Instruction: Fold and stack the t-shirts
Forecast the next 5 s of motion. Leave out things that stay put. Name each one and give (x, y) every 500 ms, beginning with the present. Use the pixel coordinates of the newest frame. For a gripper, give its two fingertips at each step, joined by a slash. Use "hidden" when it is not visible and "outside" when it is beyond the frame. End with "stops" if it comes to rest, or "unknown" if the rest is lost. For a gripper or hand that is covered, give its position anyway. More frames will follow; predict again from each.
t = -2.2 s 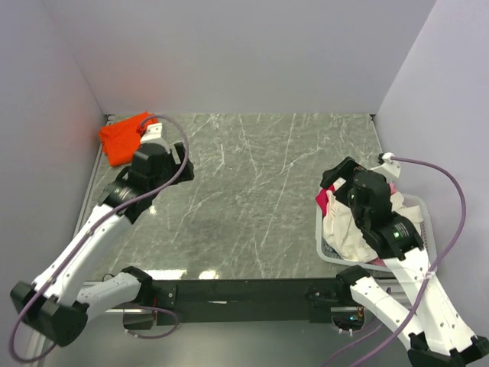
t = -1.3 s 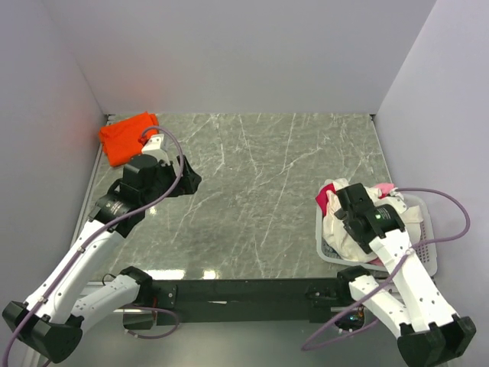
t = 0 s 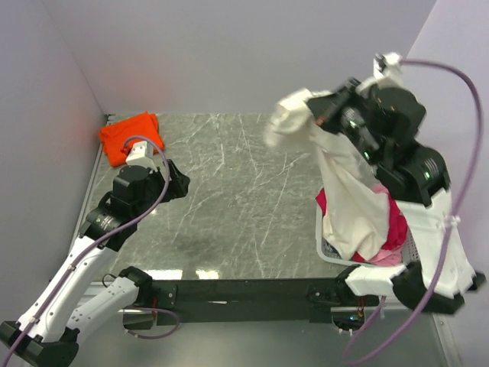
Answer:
cream white t-shirt: (340, 180) (241, 170) (242, 197) (243, 197) (244, 197) (244, 196) (244, 197) (243, 197) (243, 197) (243, 197) (242, 194)
robot's left gripper: (164, 183)/(188, 178) (157, 185)/(182, 179) (162, 193)/(186, 187) (169, 199)/(193, 191) (158, 204)/(180, 192) (164, 208)/(184, 197) (172, 207)/(190, 200) (179, 194)/(189, 190) (182, 198)/(189, 196) (185, 200)/(192, 198) (182, 192)/(182, 192)
robot's right gripper: (310, 98)/(310, 98) (258, 100)/(263, 101) (265, 184)/(289, 189) (241, 190)/(264, 191) (213, 184)/(234, 182) (239, 187)/(240, 187) (258, 175)/(258, 175) (285, 195)/(285, 195) (285, 195)/(285, 195) (285, 196)/(285, 196) (291, 199)/(291, 199)

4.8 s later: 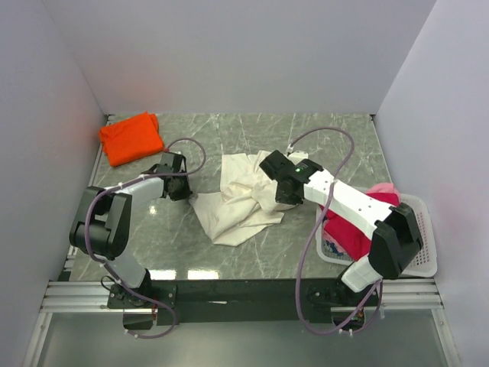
robot's left gripper: (190, 196)/(190, 196) (142, 156)/(142, 156) (143, 188)/(143, 188) (150, 188)/(150, 188) stops
robot's right gripper: (288, 200)/(288, 200) (305, 199)/(305, 199) (300, 217)/(311, 219) (255, 232)/(266, 230) (255, 247)/(264, 245) (259, 248)/(267, 247) (262, 243)/(263, 243) (272, 243)/(272, 243) (284, 247)/(284, 247) (294, 256)/(294, 256) (277, 244)/(290, 244)

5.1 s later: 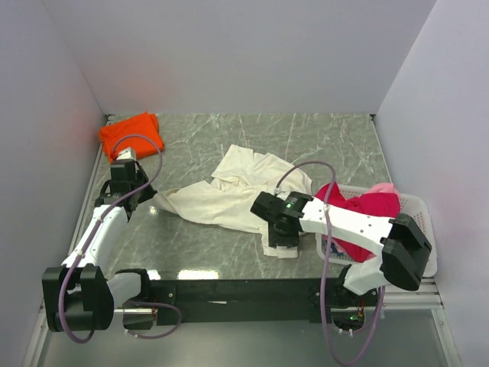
robot's left gripper: (153, 189)/(153, 189) (153, 189)/(153, 189) (153, 189)/(153, 189) (152, 191)/(152, 191) (152, 191)/(152, 191) (152, 191)/(152, 191) (152, 191)/(152, 191) (153, 191)/(153, 191) (153, 191)/(153, 191) (143, 195)/(143, 195) (138, 193)/(138, 193)
robot's right gripper: (276, 246)/(287, 246) (275, 255)/(283, 255) (276, 257)/(281, 256) (276, 256)/(282, 256) (278, 255)/(282, 256) (279, 255)/(282, 256) (279, 255)/(282, 256) (279, 255)/(282, 256) (282, 256)/(282, 256) (295, 258)/(295, 258) (298, 254)/(298, 254)

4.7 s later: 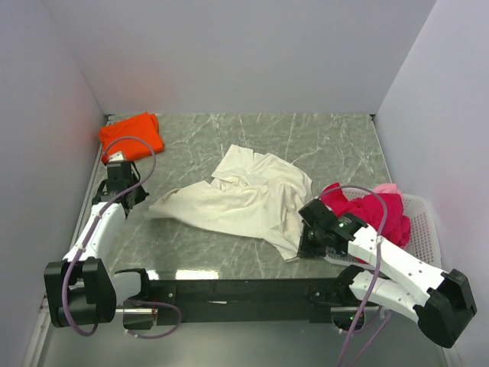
robot's left gripper: (140, 195)/(140, 195) (138, 194)/(138, 194) (141, 195)/(141, 195) (141, 203)/(149, 198) (148, 219)/(154, 214) (147, 219)/(152, 213) (146, 226)/(150, 221) (143, 230)/(147, 224) (141, 232)/(144, 227) (140, 235)/(144, 230) (144, 230)/(145, 229)
robot's right gripper: (299, 255)/(299, 255) (296, 251)/(298, 251) (295, 245)/(297, 246) (290, 257)/(293, 257) (292, 258)/(292, 258) (296, 252)/(296, 252) (303, 237)/(303, 237) (303, 233)/(303, 233) (303, 234)/(303, 234) (302, 226)/(302, 226) (304, 225)/(304, 225)

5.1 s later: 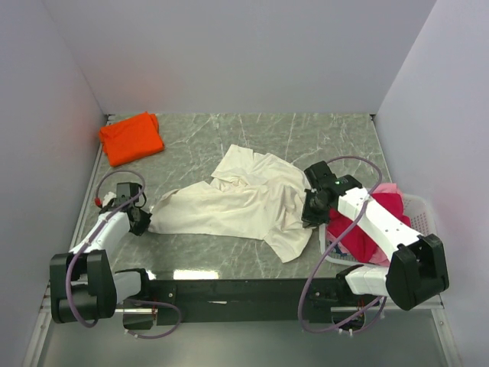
cream white t-shirt: (243, 203) (247, 197) (239, 181) (233, 170) (226, 159) (229, 131) (233, 101) (227, 160) (214, 180) (226, 205) (229, 212)
robot's left gripper: (146, 227)/(146, 227) (154, 191)/(154, 191) (100, 77)/(100, 77) (80, 52)/(80, 52) (62, 35)/(62, 35) (89, 49)/(89, 49) (41, 14)/(41, 14) outside (68, 69)/(68, 69) (119, 120)/(132, 101) (117, 116)/(133, 98)
robot's right gripper: (305, 225)/(305, 225) (301, 195)/(301, 195) (309, 103)/(309, 103) (362, 103)/(362, 103) (397, 83)/(397, 83) (348, 66)/(348, 66) (404, 61)/(404, 61) (485, 49)/(485, 49) (376, 45)/(376, 45) (284, 89)/(304, 95) (301, 69)/(325, 76)

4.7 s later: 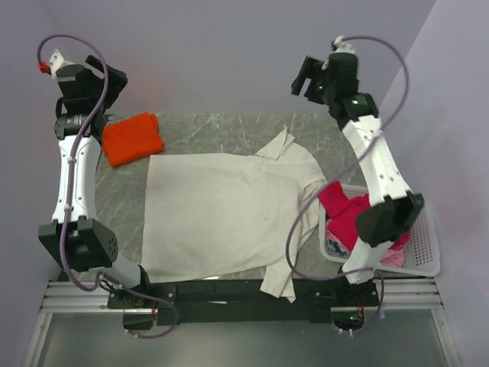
cream white t-shirt: (229, 212) (229, 212) (229, 212) (229, 209) (228, 199) (228, 197) (228, 196) (229, 191) (229, 188) stops
robot's left gripper: (109, 94)/(123, 74) (138, 156)/(155, 141) (161, 197)/(178, 185) (163, 188)/(179, 176) (162, 163)/(178, 153) (164, 157)/(180, 147) (163, 191)/(180, 181) (164, 179)/(180, 168) (162, 176)/(179, 166) (133, 210)/(147, 194) (125, 214)/(136, 200)
robot's right gripper: (294, 84)/(316, 91) (273, 123)/(295, 127) (263, 194)/(284, 197) (264, 191)/(284, 196) (253, 171)/(272, 176) (254, 154)/(273, 160) (266, 192)/(286, 197) (271, 196)/(290, 203) (275, 181)/(294, 189) (278, 174)/(297, 179) (283, 193)/(302, 197)

